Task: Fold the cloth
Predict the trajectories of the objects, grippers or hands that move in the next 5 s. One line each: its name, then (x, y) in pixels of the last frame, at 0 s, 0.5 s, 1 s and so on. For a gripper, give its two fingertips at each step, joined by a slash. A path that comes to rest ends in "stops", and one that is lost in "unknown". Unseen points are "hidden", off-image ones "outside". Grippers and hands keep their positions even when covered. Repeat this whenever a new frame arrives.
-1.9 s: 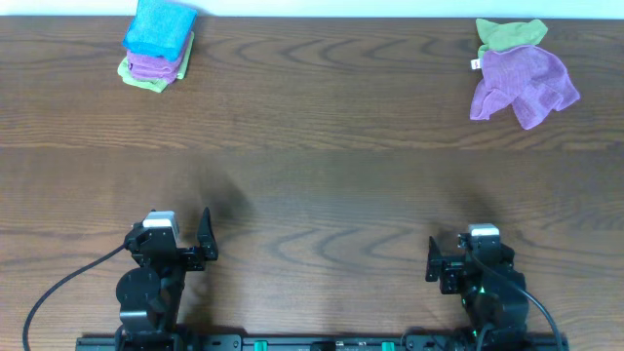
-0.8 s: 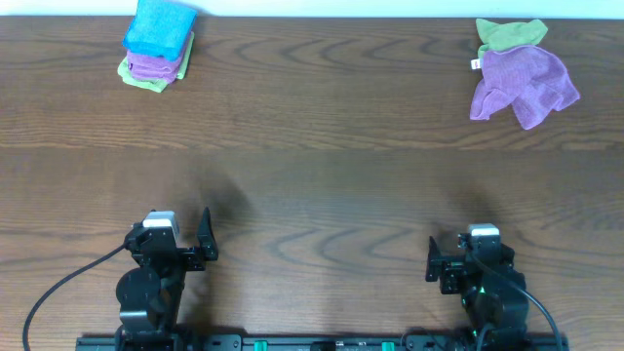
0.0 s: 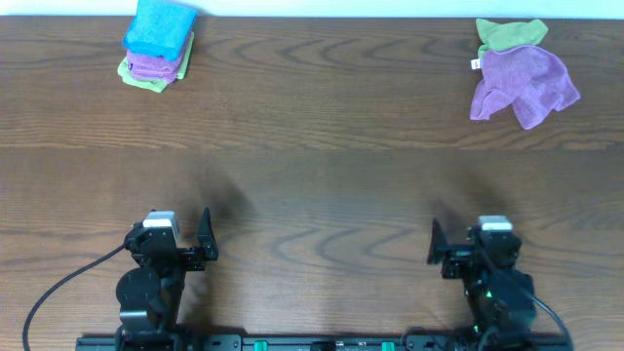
purple cloth with white tag: (523, 84) (523, 84) (523, 84) (523, 84) (523, 84) (523, 84) (523, 84) (523, 84) (523, 84) (520, 77) (496, 85)
right gripper: (435, 218)/(487, 219) (461, 184)/(503, 177) (487, 149)/(519, 134) (509, 120)/(531, 98) (515, 115)/(528, 91) (520, 113)/(534, 90) (525, 114)/(546, 93) (524, 116)/(545, 98) (525, 114)/(538, 103) (527, 98)/(530, 94) (504, 54)/(507, 50)

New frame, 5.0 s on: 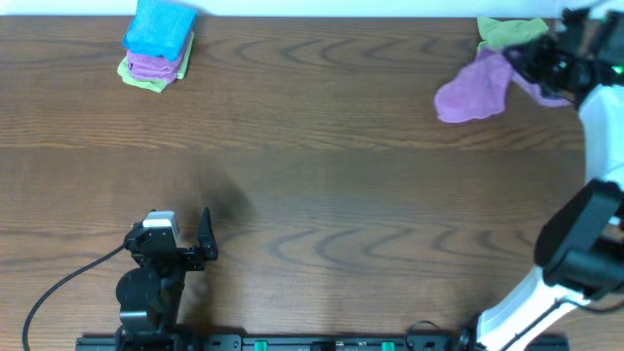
purple cloth with white tag: (496, 85) (405, 113) (313, 141) (313, 141) (313, 141) (315, 141) (323, 141) (345, 141) (350, 140) (350, 140) (348, 152)
right gripper: (504, 54)/(507, 50) (429, 64)/(431, 60) (355, 74)/(355, 71) (347, 114)/(349, 107) (343, 145)/(340, 133) (350, 141)/(348, 135) (381, 134)/(380, 129) (411, 143)/(410, 138) (371, 160)/(369, 155) (352, 197)/(349, 193) (335, 222)/(332, 218)

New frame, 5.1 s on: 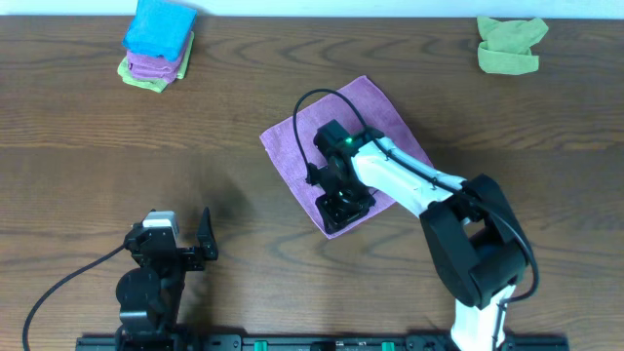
left gripper: (207, 208)/(153, 210) (207, 208)/(153, 210) (204, 201)/(152, 207) (227, 204)/(194, 207) (259, 191)/(237, 192) (282, 158)/(273, 156) (294, 142)/(290, 138) (290, 139)/(287, 136) (282, 140)/(279, 137) stops
right gripper: (331, 226)/(329, 222) (338, 183)/(335, 178) (402, 204)/(398, 197) (421, 250)/(418, 244) (423, 239)/(421, 235) (432, 223)/(430, 218) (450, 212)/(449, 207) (453, 205)/(452, 200) (453, 200)/(452, 195) (432, 175)/(431, 171) (416, 163)/(416, 159)

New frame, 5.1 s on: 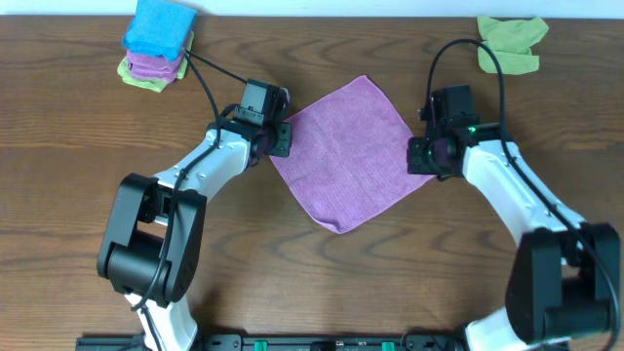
purple cloth with white tag: (348, 154) (348, 154) (348, 154) (346, 158) (339, 163) (332, 168) (331, 169) (331, 169) (331, 169) (331, 169) (326, 166)
left gripper: (281, 139)/(278, 137) (281, 139)/(278, 137) (280, 139)/(277, 137) (280, 139)/(277, 137) (272, 131)/(269, 128) (264, 121)/(261, 120) (267, 131)/(263, 128) (272, 145)/(269, 142) (274, 137)/(271, 134) (274, 137)/(271, 134) (266, 134)/(263, 132)
right gripper: (414, 162)/(414, 158) (412, 161)/(412, 157) (415, 165)/(415, 161) (414, 173)/(414, 169) (399, 189)/(398, 185) (383, 205)/(382, 201) (401, 197)/(400, 193) (430, 183)/(430, 179) stops

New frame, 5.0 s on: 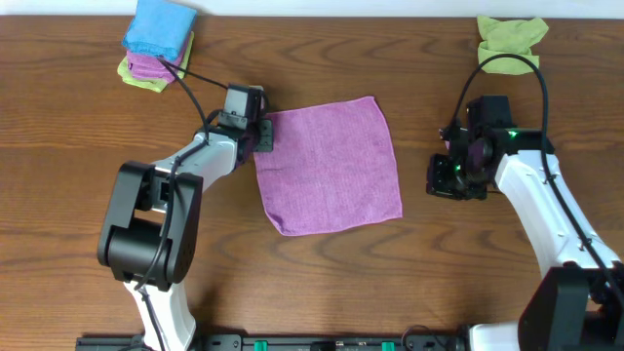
purple cloth with white tag: (326, 166) (326, 166) (326, 166) (324, 165) (315, 160) (307, 156) stops
left gripper: (265, 134)/(262, 132) (268, 124)/(265, 122) (274, 126)/(271, 124) (271, 127)/(268, 125) (265, 124)/(262, 122) (258, 110)/(254, 108) (246, 107)/(242, 104) (241, 160)/(238, 158) (248, 198)/(245, 195) (257, 205)/(254, 202) (265, 212)/(262, 208)
right gripper: (431, 184)/(431, 180) (431, 185)/(431, 181) (431, 185)/(431, 181) (431, 185)/(431, 181) (431, 185)/(431, 181) (430, 185)/(430, 181) (421, 184)/(421, 179) (406, 186)/(407, 181) (396, 189)/(397, 185) (390, 192)/(391, 188) (384, 194)/(385, 191)

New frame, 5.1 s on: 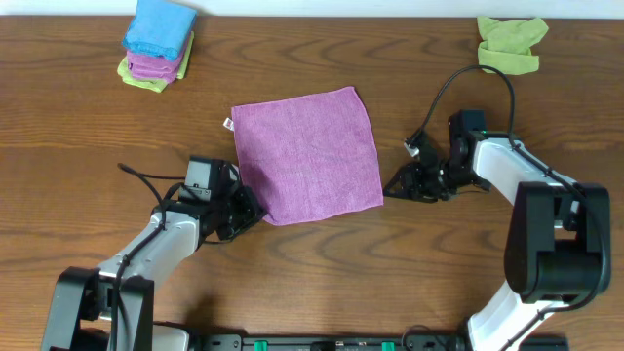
right gripper: (383, 195)/(384, 191) (374, 201)/(375, 198) (368, 199)/(369, 196) (365, 196)/(366, 192) (363, 195)/(364, 191) (369, 186)/(370, 181) (367, 168)/(368, 164) (362, 186)/(363, 182) (358, 205)/(359, 201) (359, 213)/(360, 208) (355, 213)/(356, 208)

